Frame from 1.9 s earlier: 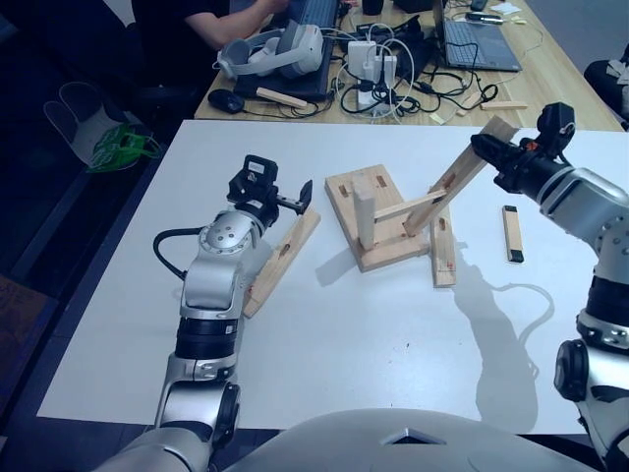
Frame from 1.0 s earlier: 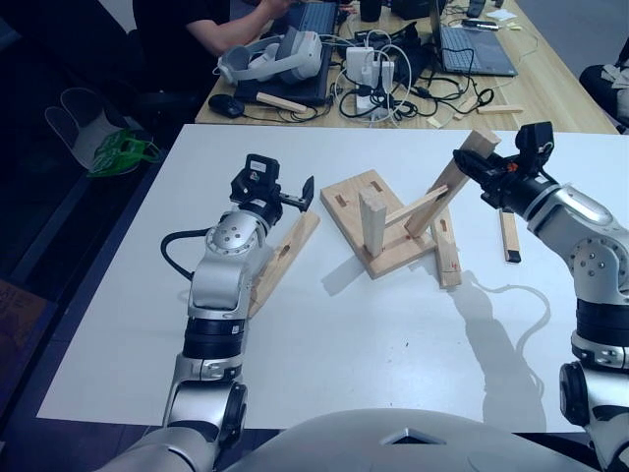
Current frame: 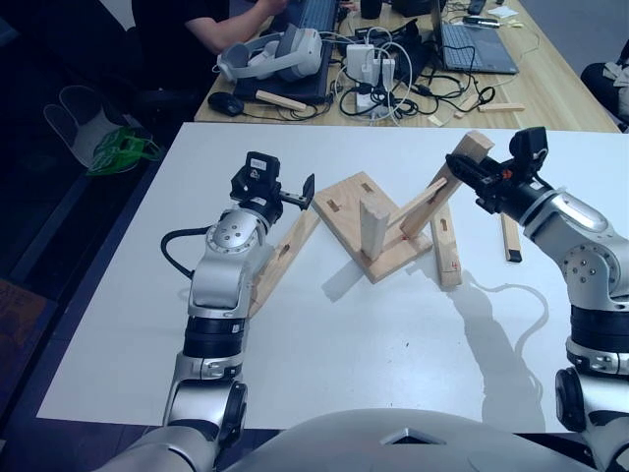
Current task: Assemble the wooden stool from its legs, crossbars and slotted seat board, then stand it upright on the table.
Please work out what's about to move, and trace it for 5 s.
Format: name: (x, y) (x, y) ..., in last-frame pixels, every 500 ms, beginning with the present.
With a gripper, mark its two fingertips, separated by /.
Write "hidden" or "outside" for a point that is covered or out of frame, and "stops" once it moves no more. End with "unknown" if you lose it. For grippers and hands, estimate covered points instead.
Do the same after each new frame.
wooden stool leg: (374, 227) (374, 223) (375, 222) (380, 223) (380, 220) (379, 220) (381, 218) (382, 219) (383, 218) stops
left gripper: (250, 165)/(313, 174) (251, 165)/(314, 173) (251, 165)/(315, 173) (253, 164)/(317, 171) (254, 161)/(317, 169) (254, 161)/(318, 169) (255, 162)/(319, 170) (255, 162)/(319, 170) (255, 161)/(319, 169) (204, 116)/(277, 116) (190, 94)/(267, 91)
right gripper: (446, 157)/(457, 155) (448, 153)/(459, 152) (450, 153)/(461, 152) (452, 157)/(463, 155) (452, 160)/(462, 159) (447, 173)/(457, 172) (449, 154)/(460, 152) (440, 171)/(448, 170) (451, 138)/(460, 138) (410, 171)/(418, 168) (394, 142)/(401, 140)

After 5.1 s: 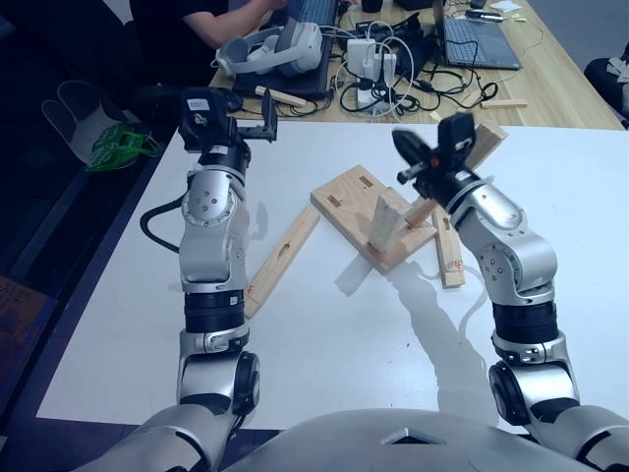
slotted wooden seat board: (374, 218) (374, 217) (374, 215) (378, 211) (391, 237) (393, 237) stops
wooden stool leg: (387, 218) (387, 218) (392, 214) (426, 205) (487, 199) (483, 188) (446, 150) (438, 143) stops
wooden stool leg: (455, 175) (455, 175) (451, 171) (453, 154) (432, 142) (417, 141) (363, 147) (351, 149) stops
black-tipped wooden crossbar: (422, 201) (422, 201) (424, 194) (437, 182) (454, 181) (443, 173) (404, 158) (396, 156) stops
wooden leg marked 3: (280, 262) (280, 262) (280, 262) (280, 262) (261, 277) (261, 278) stops
wooden leg marked 4: (447, 236) (447, 236) (447, 236) (449, 236) (466, 236) stops
black-tipped wooden crossbar: hidden hidden (512, 234) (512, 234) hidden hidden (512, 234) (512, 234) (512, 234) (517, 232) (529, 225)
left gripper: (190, 91)/(267, 88) (157, 80)/(242, 68) (163, 85)/(245, 71) (169, 91)/(249, 80) (174, 95)/(252, 87) (189, 99)/(264, 91) (190, 101)/(265, 93) (185, 106)/(260, 97) (178, 111)/(253, 101) (177, 108)/(253, 97) (175, 102)/(252, 91)
right gripper: (393, 132)/(400, 131) (294, 134)/(301, 129) (283, 205)/(288, 202) (345, 170)/(350, 167) (449, 144)/(454, 142) (445, 94)/(450, 93) (392, 76)/(401, 72) (431, 147)/(455, 145) (494, 240)/(534, 240) (514, 252)/(535, 253) (527, 246)/(541, 246)

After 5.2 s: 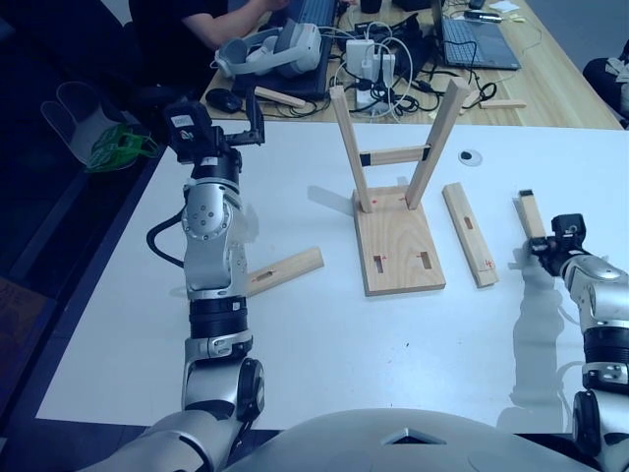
wooden leg marked 3: (258, 281) (258, 281) (258, 281) (258, 281) (258, 281) (258, 281) (258, 281) (258, 281) (257, 277) (256, 266) (256, 245)
black-tipped wooden crossbar: (533, 219) (452, 29) (354, 87) (348, 88) (342, 90) (310, 136) (260, 216) (253, 246) (256, 247) (255, 236) (256, 216)
left gripper: (173, 98)/(250, 88) (285, 20)/(322, 8) (319, 29)/(371, 27) (313, 32)/(350, 30) (306, 34)/(329, 33) (289, 86)/(302, 90) (251, 172)/(260, 180) (245, 205)/(253, 213) (250, 209)/(258, 216) (248, 199)/(256, 205) (247, 181)/(255, 184)
right gripper: (531, 243)/(544, 242) (462, 88)/(490, 72) (378, 141)/(397, 117) (382, 145)/(402, 118) (385, 149)/(407, 119) (409, 166)/(441, 131) (438, 186)/(483, 155) (444, 190)/(492, 164) (446, 189)/(494, 164) (447, 184)/(495, 162) (447, 178)/(495, 157)

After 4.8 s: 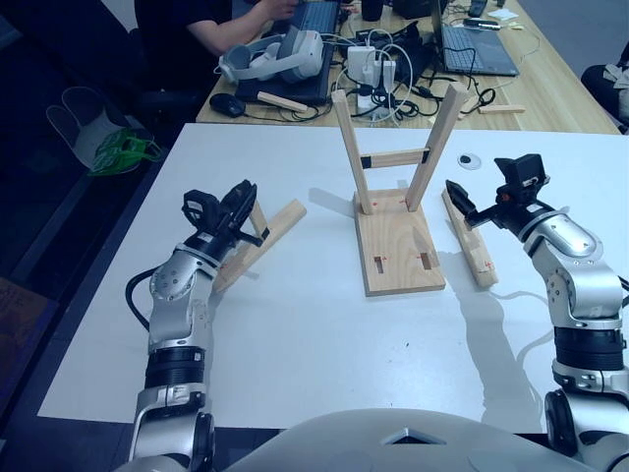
wooden leg marked 3: (257, 246) (255, 243) (258, 245) (260, 245) (266, 245) (271, 246) (275, 246) stops
black-tipped wooden crossbar: (257, 216) (255, 214) (254, 213) (263, 219) (269, 220) stops
left gripper: (248, 181)/(255, 185) (247, 180)/(255, 184) (242, 176)/(251, 181) (260, 185)/(268, 191) (271, 189)/(278, 195) (272, 185)/(279, 190) (271, 183)/(280, 189) (261, 118)/(286, 123) (253, 70)/(292, 75) (259, 145)/(289, 153) (261, 142)/(291, 147)
right gripper: (446, 180)/(494, 158) (447, 175)/(495, 154) (448, 174)/(496, 154) (452, 172)/(500, 156) (457, 167)/(505, 156) (459, 159)/(508, 154) (462, 154)/(511, 153) (464, 154)/(514, 155) (465, 155)/(515, 156) (464, 156)/(513, 157) (463, 156)/(511, 159)

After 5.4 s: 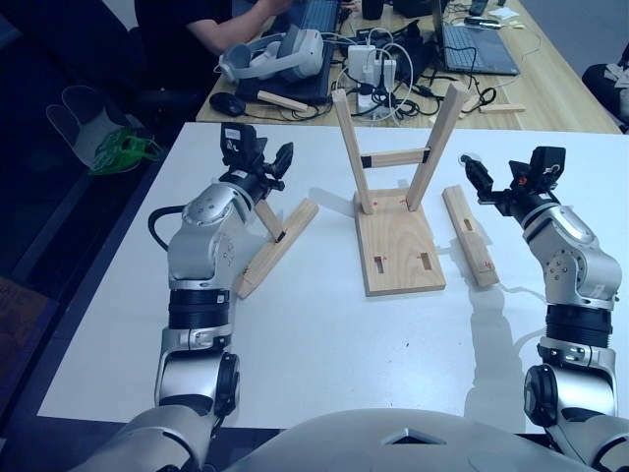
wooden leg marked 3: (276, 248) (276, 248) (276, 248) (276, 248) (276, 248) (277, 248) (280, 249) (287, 251) (293, 254) (291, 254) (274, 205)
black-tipped wooden crossbar: (268, 217) (272, 217) (272, 217) (270, 217) (272, 218) (278, 220) (292, 233) (312, 253) (328, 269) (329, 266) (314, 205)
left gripper: (263, 139)/(292, 143) (269, 137)/(296, 138) (270, 107)/(298, 108) (270, 95)/(299, 98) (242, 109)/(271, 109) (217, 91)/(250, 93) (280, 174)/(306, 184) (293, 191)/(319, 206) (296, 193)/(321, 211) (299, 205)/(323, 223) (276, 157)/(299, 171)
right gripper: (462, 156)/(509, 161) (463, 155)/(510, 160) (464, 154)/(511, 159) (464, 154)/(510, 158) (464, 154)/(508, 158) (468, 153)/(511, 159) (475, 152)/(517, 159) (479, 150)/(519, 160) (481, 148)/(521, 161) (481, 147)/(520, 161) (454, 158)/(491, 165)

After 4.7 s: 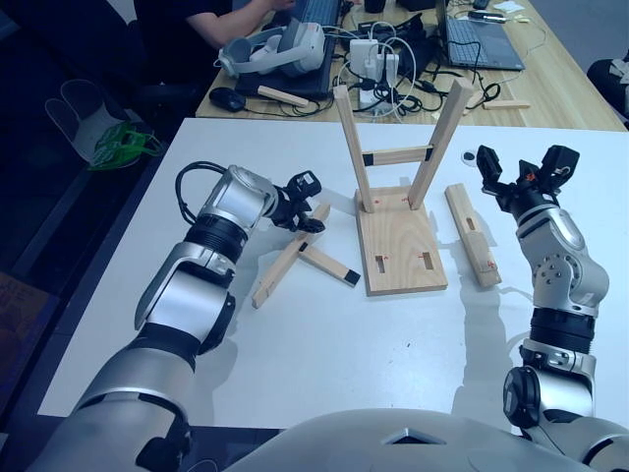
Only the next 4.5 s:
slotted wooden seat board: (399, 240) (399, 240) (399, 240) (399, 240) (399, 239) (398, 239) (367, 233) (359, 229) (358, 226) (365, 235)
wooden stool leg: (440, 143) (441, 143) (441, 143) (441, 142) (440, 142) (438, 143) (440, 161) (440, 168) (439, 171) (451, 181)
wooden stool leg: (354, 148) (354, 148) (355, 148) (354, 148) (354, 147) (353, 148) (364, 132) (372, 128) (378, 127) (387, 136)
black-tipped wooden crossbar: (398, 156) (398, 156) (399, 156) (399, 155) (398, 155) (397, 155) (399, 156) (401, 157) (403, 158) (412, 167)
wooden leg marked 3: (291, 255) (262, 171) (234, 88) (255, 41) (310, 20) (263, 10) (245, 6) (267, 84) (295, 163) (303, 175)
black-tipped wooden crossbar: (329, 265) (304, 166) (278, 67) (295, 18) (339, 3) (275, 1) hidden hidden (329, 205) (335, 219)
left gripper: (301, 209)/(324, 228) (259, 122)/(283, 133) (218, 35)/(241, 38) (221, 0)/(244, 0) (254, 0)/(277, 0) (201, 0)/(228, 0) (181, 0)/(206, 0) (228, 68)/(250, 75) (281, 136)/(299, 149) (290, 150)/(308, 163)
right gripper: (481, 147)/(520, 161) (436, 165)/(471, 168) (391, 184)/(422, 175) (367, 157)/(393, 146) (357, 98)/(377, 92) (466, 256)/(471, 253) (398, 256)/(403, 253) (394, 254)/(399, 251) (403, 252)/(408, 249) (401, 251)/(406, 248)

